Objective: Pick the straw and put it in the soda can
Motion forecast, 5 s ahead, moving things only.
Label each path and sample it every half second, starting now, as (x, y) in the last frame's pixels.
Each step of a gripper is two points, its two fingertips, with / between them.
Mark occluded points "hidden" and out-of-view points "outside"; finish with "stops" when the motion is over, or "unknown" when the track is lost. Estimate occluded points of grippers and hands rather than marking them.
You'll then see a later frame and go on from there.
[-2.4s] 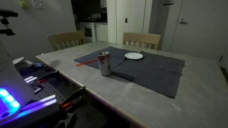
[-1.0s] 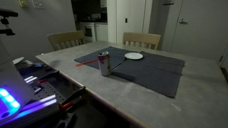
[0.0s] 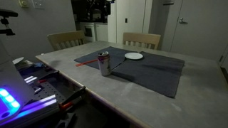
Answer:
gripper: (104, 23)/(92, 20) (95, 24)/(85, 24) (91, 30)/(82, 30) (88, 39)/(81, 38) (88, 38)/(81, 37) (91, 40)/(84, 39) (93, 50)/(87, 48) (95, 56)/(93, 52) (96, 58)/(94, 54) (96, 60)/(93, 56) (96, 61)/(93, 58)

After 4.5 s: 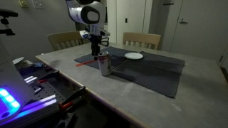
red straw: (91, 62) (91, 62) (91, 62) (91, 61) (90, 60) (92, 61) (92, 57) (94, 52) (95, 46) (96, 41) (100, 37)
gripper: (96, 60)/(93, 56) (96, 61)/(93, 57) (95, 61)/(93, 59) (94, 60)/(94, 60) (94, 60)/(94, 60) (95, 60)/(95, 60) (96, 56)/(95, 56) (99, 47)/(99, 47) (100, 39)/(99, 39) (100, 40)/(100, 40) (104, 36)/(103, 36)

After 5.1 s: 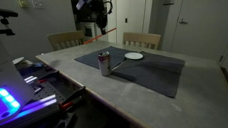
red straw: (100, 36) (106, 31) (112, 27) (115, 27) (116, 30) (115, 31) (113, 32) (111, 33) (111, 33) (110, 32) (111, 30)
gripper: (104, 34)/(104, 34) (108, 29)/(107, 29) (115, 23)/(114, 23) (118, 23)/(118, 23) (119, 27)/(119, 27) (117, 29)/(118, 29) (115, 31)/(115, 31) (113, 31)/(113, 32) (112, 32)/(113, 32) (111, 31)/(112, 31) (112, 29)/(113, 29)

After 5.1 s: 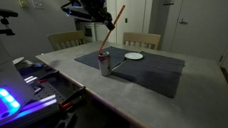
red straw: (111, 30) (113, 31) (115, 32) (115, 35) (114, 37) (112, 38) (111, 40) (109, 41) (106, 45) (101, 51) (101, 51)
gripper: (112, 28)/(113, 28) (115, 27)/(116, 27) (116, 31)/(117, 32) (117, 33)/(117, 34) (115, 34)/(116, 35) (114, 36)/(115, 37) (112, 38)/(113, 38) (111, 38)/(112, 38) (110, 39)/(113, 40) (108, 37)/(114, 39) (108, 32)/(115, 36)

